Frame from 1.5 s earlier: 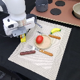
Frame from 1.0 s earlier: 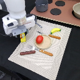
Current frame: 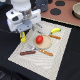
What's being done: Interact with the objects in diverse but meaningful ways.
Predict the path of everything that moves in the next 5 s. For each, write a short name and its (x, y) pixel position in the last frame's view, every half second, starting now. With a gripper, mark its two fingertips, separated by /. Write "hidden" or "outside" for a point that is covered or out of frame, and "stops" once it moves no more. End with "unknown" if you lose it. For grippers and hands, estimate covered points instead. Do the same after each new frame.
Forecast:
red tomato: (40, 40) (40, 40) (40, 40) (40, 40) (40, 40) (40, 40) (40, 40) (39, 40) (38, 39) (38, 38) (35, 39)
gripper: (22, 33)/(33, 29) (27, 35)/(38, 30) (30, 35)/(41, 30) (32, 35)/(44, 32) (33, 36)/(45, 36) (33, 37)/(45, 38) (33, 38)/(44, 39) (33, 38)/(44, 39) (35, 39)/(41, 39) (35, 37)/(41, 38) (33, 38)/(40, 39)

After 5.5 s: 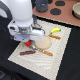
red tomato: (28, 42) (21, 46) (18, 48) (19, 48) stops
gripper: (25, 41)/(32, 43) (17, 44)/(24, 46) (15, 46)/(21, 49) (15, 44)/(26, 47) (17, 35)/(30, 36) (18, 36)/(31, 32) (21, 39)/(28, 30) (25, 41)/(25, 32) (28, 45)/(28, 35) (30, 49)/(30, 39) (28, 53)/(29, 42)

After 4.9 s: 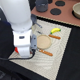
brown sausage: (28, 53) (28, 53) (28, 53) (28, 53) (28, 53) (29, 54) (30, 55) (32, 43) (34, 32) (37, 22) (36, 16)
gripper: (29, 52)/(29, 41) (27, 55)/(28, 44) (26, 58)/(27, 47) (25, 60)/(26, 49) (24, 59)/(25, 52) (25, 56)/(25, 54) (27, 57)/(27, 54) (31, 47)/(31, 45) (33, 32)/(33, 30) (36, 23)/(35, 21) (37, 18)/(35, 16)

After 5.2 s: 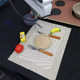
brown sausage: (36, 14) (35, 11) (33, 11) (32, 12) (31, 13) (30, 14) (30, 15) (30, 19) stops
gripper: (36, 16)/(35, 15) (35, 13)/(34, 12) (34, 12)/(32, 11) (32, 14)/(30, 13) (31, 14)/(29, 13) (31, 15)/(29, 15) (30, 17)/(28, 16) (32, 18)/(27, 15) (34, 17)/(26, 13) (32, 17)/(27, 12) (29, 20)/(28, 14)

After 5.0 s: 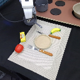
brown sausage: (30, 19) (30, 19) (30, 19) (30, 19) (30, 19) (30, 19) (30, 19) (31, 20) (32, 21) (33, 21) (36, 16)
gray frying pan: (31, 20) (31, 20) (31, 20) (31, 20) (31, 20) (31, 20) (31, 20) (31, 21) (32, 22) (33, 21) (35, 17)
gripper: (29, 20)/(28, 14) (26, 23)/(29, 16) (25, 23)/(29, 17) (25, 24)/(29, 18) (25, 25)/(30, 18) (25, 26)/(30, 19) (25, 27)/(30, 21) (25, 27)/(30, 22) (27, 25)/(28, 24) (28, 25)/(28, 25) (29, 18)/(29, 18)

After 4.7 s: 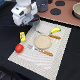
brown sausage: (34, 20) (37, 14) (41, 11) (46, 10) (50, 8) (54, 7) (57, 6) (58, 6) (60, 6) (60, 7) (59, 8)
gray frying pan: (33, 21) (36, 14) (41, 11) (46, 10) (50, 9) (54, 8) (57, 7) (58, 7) (59, 7) (59, 7) (59, 8)
gripper: (28, 23)/(28, 23) (30, 16)/(30, 16) (35, 14)/(35, 14) (38, 14)/(39, 13) (43, 12)/(43, 12) (47, 11)/(47, 11) (51, 10)/(51, 10) (54, 11)/(54, 11) (55, 9)/(55, 9) (54, 9)/(54, 9) (53, 11)/(53, 11)

